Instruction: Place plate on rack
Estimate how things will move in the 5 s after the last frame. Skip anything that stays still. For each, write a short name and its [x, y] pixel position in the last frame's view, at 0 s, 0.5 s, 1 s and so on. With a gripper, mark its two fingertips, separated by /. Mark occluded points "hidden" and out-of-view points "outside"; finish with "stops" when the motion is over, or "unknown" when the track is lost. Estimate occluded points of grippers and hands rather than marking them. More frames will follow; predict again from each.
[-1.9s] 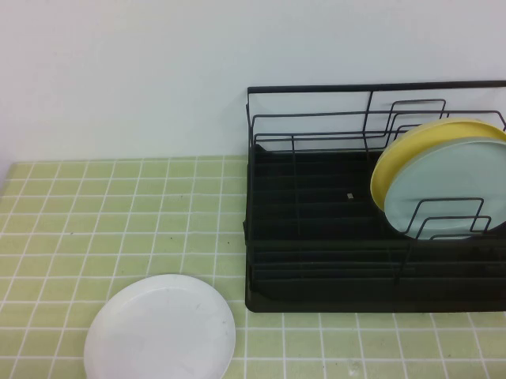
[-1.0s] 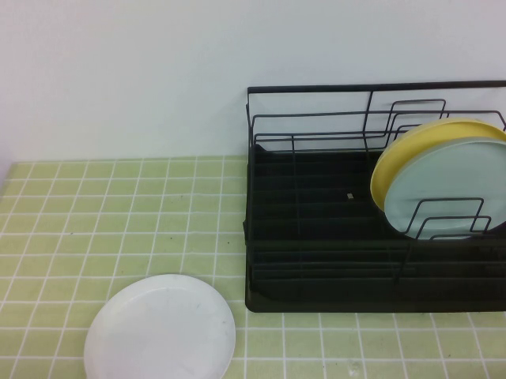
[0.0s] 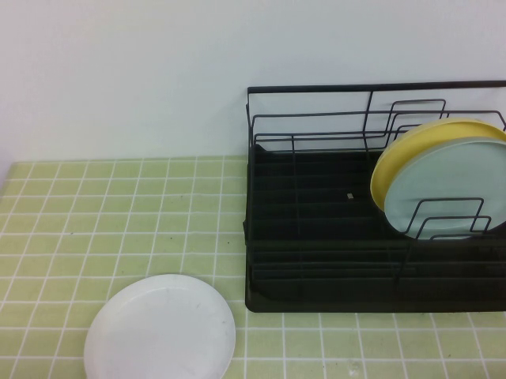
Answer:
white plate: [160, 336] [160, 336] [160, 336] [160, 336] [160, 336] [160, 336] [160, 336] [160, 336] [160, 336] [159, 336] [153, 311]
left gripper: outside outside outside outside outside [40, 308]/[35, 322] [77, 289]/[72, 308] [107, 281]/[100, 306] [115, 289]/[106, 318] [120, 295]/[109, 324] [111, 265]/[100, 293]

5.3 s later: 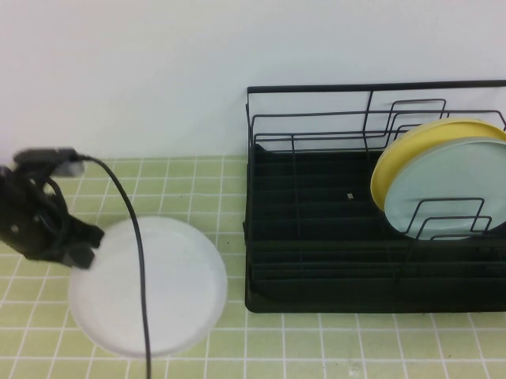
white plate: [148, 286] [222, 276] [296, 265] [370, 255] [377, 242] [396, 222] [452, 169] [478, 142] [474, 159] [471, 162] [467, 170]
left gripper: [103, 235]/[92, 261] [163, 220]/[153, 243] [224, 205]/[214, 225] [285, 190]/[275, 208] [300, 181]/[284, 206] [324, 168]/[306, 197] [328, 156]/[317, 179] [279, 171]/[264, 194] [273, 189]/[259, 211] [272, 197]/[258, 217] [273, 203]/[256, 223]
right gripper: outside outside outside [466, 272]/[471, 295] [472, 251]/[478, 271] [478, 234]/[483, 252] outside outside outside outside outside

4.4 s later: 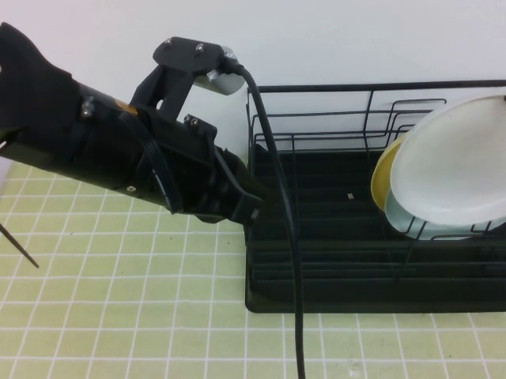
white plate: [472, 160] [468, 168] [464, 176] [460, 185] [460, 193] [458, 189] [451, 201] [442, 211] [431, 220] [437, 212] [437, 212]
black dish rack: [387, 202] [387, 202] [387, 202] [387, 202] [387, 202] [387, 202] [387, 202] [384, 203] [376, 205] stops
pale green plate: [456, 189] [456, 189] [456, 189] [456, 189] [456, 189] [455, 190] [448, 194] [438, 201] [425, 208] [440, 197] [440, 197]
left gripper: [272, 196]/[258, 216] [273, 201]/[257, 222] [273, 207]/[255, 227] [275, 214]/[255, 233] [279, 225]/[256, 239] [277, 231]/[254, 244] [276, 238]/[251, 249] [275, 242]/[250, 252] [275, 243]/[250, 252] [281, 224]/[257, 236] [264, 212]/[247, 237]
right gripper: outside outside outside [483, 132]/[493, 128] [480, 144]/[492, 148] [473, 142]/[491, 183] [463, 162]/[481, 197] [456, 182]/[475, 214] [450, 202]/[474, 233] [483, 137]/[503, 171] outside

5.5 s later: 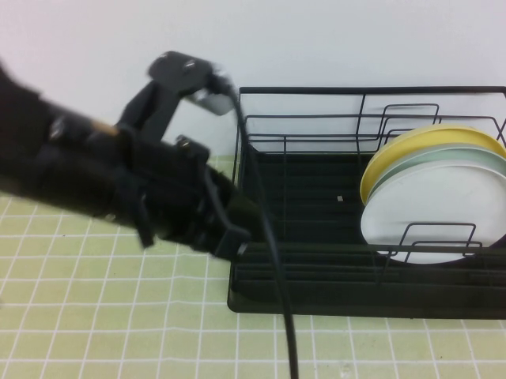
left gripper: [265, 219]/[246, 247] [229, 259]/[197, 318] outside outside outside outside outside outside outside outside outside

